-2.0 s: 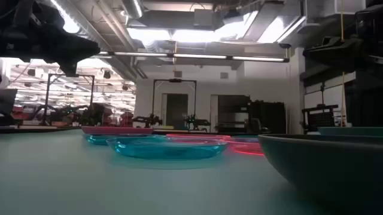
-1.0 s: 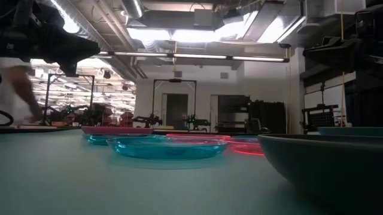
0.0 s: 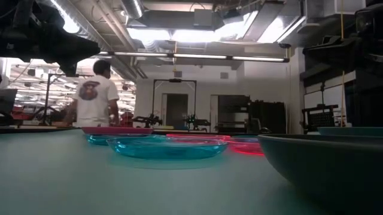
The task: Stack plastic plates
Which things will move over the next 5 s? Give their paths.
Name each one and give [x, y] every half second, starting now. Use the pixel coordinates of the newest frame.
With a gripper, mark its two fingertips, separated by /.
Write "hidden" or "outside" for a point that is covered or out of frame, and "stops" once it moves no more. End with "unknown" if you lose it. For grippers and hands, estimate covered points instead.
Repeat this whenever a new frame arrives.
robot's right gripper: [307, 55]/[303, 54] [307, 54]/[303, 54] [306, 53]/[302, 54] [309, 50]/[299, 52] [308, 34]/[299, 40] [301, 22]/[293, 28] [276, 9]/[270, 14] outside/[241, 3] outside outside outside

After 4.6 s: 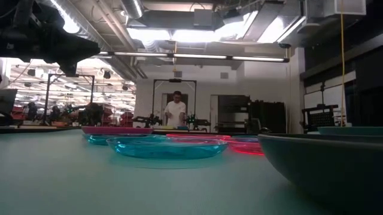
dark gray-green plate: [341, 167] [341, 167] [341, 167] [341, 167] [341, 167] [341, 167] [341, 167] [342, 167] [346, 161] [350, 131] [350, 93]
robot's right gripper: outside outside [301, 78]/[249, 70] [312, 123]/[256, 115] [316, 133]/[264, 128] [325, 141]/[272, 136] [342, 167]/[283, 160] [333, 168]/[298, 164] [314, 161]/[298, 159] [306, 148]/[300, 147] [300, 134]/[298, 134]

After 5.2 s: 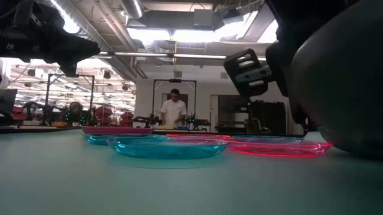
dark gray-green plate: [349, 81] [340, 42] [356, 18] [367, 3] [371, 2] [373, 6] [374, 11] [373, 62] [370, 107] [371, 120] hidden
robot's right gripper: [297, 120]/[295, 120] [273, 43]/[271, 44] outside outside outside outside outside [355, 78]/[355, 78] [351, 115]/[351, 115] [352, 128]/[352, 128] [337, 131]/[334, 132]

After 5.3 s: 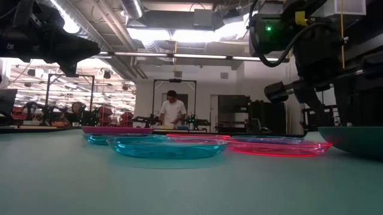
robot's left gripper: [100, 51]/[98, 47] [100, 51]/[98, 47] [100, 50]/[98, 46] [101, 51]/[99, 47] [105, 47]/[104, 44] [118, 48]/[118, 45] [130, 73]/[130, 71] [129, 105]/[130, 104] [123, 125]/[124, 125] [124, 125]/[125, 125] [118, 129]/[119, 130]
robot's right gripper: [340, 131]/[327, 133] [341, 131]/[326, 133] [323, 117]/[309, 119] [262, 57]/[251, 58] [225, 30]/[216, 31] stops

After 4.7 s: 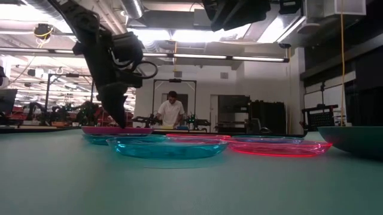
opaque magenta plate: [117, 131] [117, 131] [117, 129] [116, 128] [115, 129] [119, 126] [123, 122] [130, 117] [138, 109] [141, 100] [142, 95]
robot's left gripper: [122, 127]/[123, 127] [118, 129]/[119, 130] [116, 136]/[116, 138] [118, 137]/[119, 138] [119, 136]/[119, 136] [125, 123]/[125, 123] [126, 120]/[126, 120] [132, 114]/[132, 114] [138, 105]/[138, 105] [141, 95]/[141, 95] [143, 93]/[143, 93]
robot's right gripper: [223, 29]/[215, 30] [223, 29]/[215, 30] [223, 29]/[215, 30] [223, 29]/[215, 30] [223, 29]/[215, 30] [221, 34]/[213, 34] [214, 49]/[209, 47] [213, 52]/[210, 51] [210, 60]/[209, 59] [186, 66]/[192, 69] [178, 76]/[186, 80]

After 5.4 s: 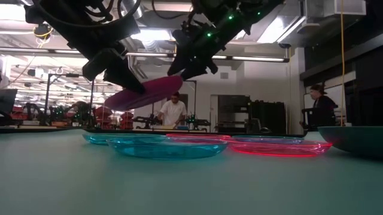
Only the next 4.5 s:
opaque magenta plate: [144, 93] [143, 92] [144, 87] [144, 82] [145, 75] [144, 78] [146, 88] [166, 80] [217, 58] [301, 39]
robot's left gripper: [145, 91]/[145, 91] [143, 91]/[143, 91] [142, 88]/[142, 88] [143, 87]/[142, 87] [143, 87]/[143, 87] [144, 89]/[142, 92] [152, 77]/[150, 82] [154, 71]/[152, 75] [155, 62]/[152, 65] [155, 62]/[152, 64]
robot's right gripper: [170, 74]/[180, 79] [171, 82]/[181, 85] [171, 82]/[182, 86] [174, 82]/[179, 84] [173, 78]/[175, 79] [173, 79]/[174, 79] [174, 81]/[174, 82] [182, 71]/[182, 71] [223, 43]/[223, 43] [293, 33]/[293, 33]

